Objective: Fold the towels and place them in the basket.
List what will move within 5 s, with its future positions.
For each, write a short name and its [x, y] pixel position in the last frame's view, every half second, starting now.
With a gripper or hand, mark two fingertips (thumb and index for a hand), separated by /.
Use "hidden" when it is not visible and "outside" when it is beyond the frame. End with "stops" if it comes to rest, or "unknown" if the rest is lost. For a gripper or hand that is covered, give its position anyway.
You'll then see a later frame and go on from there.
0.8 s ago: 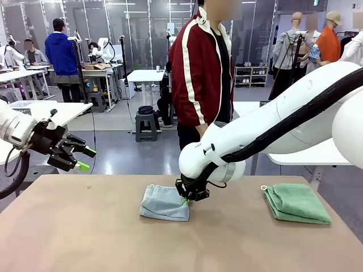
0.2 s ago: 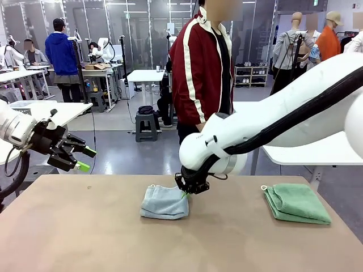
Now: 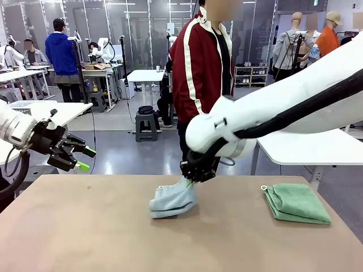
light blue towel: [173, 199] [230, 193] [267, 190] [290, 188] [290, 188] [289, 188] [293, 190] [299, 192] [302, 196] [303, 204] [303, 211]
hand on the left: outside [214, 150]/[210, 154] [214, 149]/[210, 153] [215, 149]/[211, 153] [215, 149]/[211, 153] [215, 149]/[211, 152] [215, 147]/[211, 151] [214, 145]/[210, 149] [212, 144]/[208, 148] [207, 146]/[203, 150] [193, 153]/[190, 157]
hand on the right: outside outside outside [229, 131]/[230, 134] [229, 131]/[230, 134] [229, 131]/[230, 134] [229, 131]/[230, 134] [229, 131]/[230, 134] [228, 131]/[229, 134] [226, 132]/[228, 135] [223, 137]/[225, 140]
robot's right gripper: [191, 185]/[190, 184] [232, 172]/[231, 171] [275, 166]/[274, 166] [294, 167]/[293, 167] [293, 167]/[292, 167] [292, 166]/[291, 166] [294, 167]/[293, 167] [308, 173]/[307, 173] [321, 182]/[311, 179] [327, 176]/[309, 171] [337, 150]/[312, 145]

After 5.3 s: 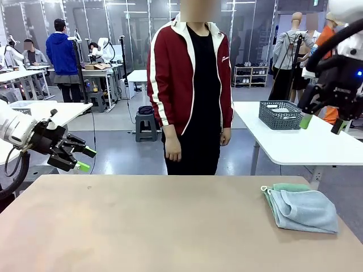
light blue towel: [303, 211] [303, 211] [303, 211] [303, 211] [303, 211] [296, 204] [263, 162] [235, 115] [252, 112] [280, 108] [284, 112]
green towel: [297, 204] [297, 204] [297, 204] [297, 204] [296, 204] [288, 196] [255, 159] [230, 120] [246, 112] [276, 110] [281, 115]
hand on the left: [180, 158]/[177, 162] [172, 157]/[169, 162] [164, 156]/[161, 162] [175, 158]/[173, 163] [187, 156]/[184, 162] [179, 148]/[176, 154] [185, 151]/[183, 157] [212, 138]/[214, 145] [241, 121]/[240, 128] [275, 105]/[275, 111] [282, 100]/[283, 108]
hand on the right: [221, 142]/[223, 146] [221, 146]/[223, 149] [220, 150]/[223, 152] [245, 160]/[249, 164] [307, 172]/[316, 178] [302, 189]/[314, 191] [264, 143]/[270, 148] [236, 104]/[240, 110] [241, 99]/[248, 103] outside outside
robot's right gripper: [332, 135]/[304, 129] [337, 129]/[305, 123] stops

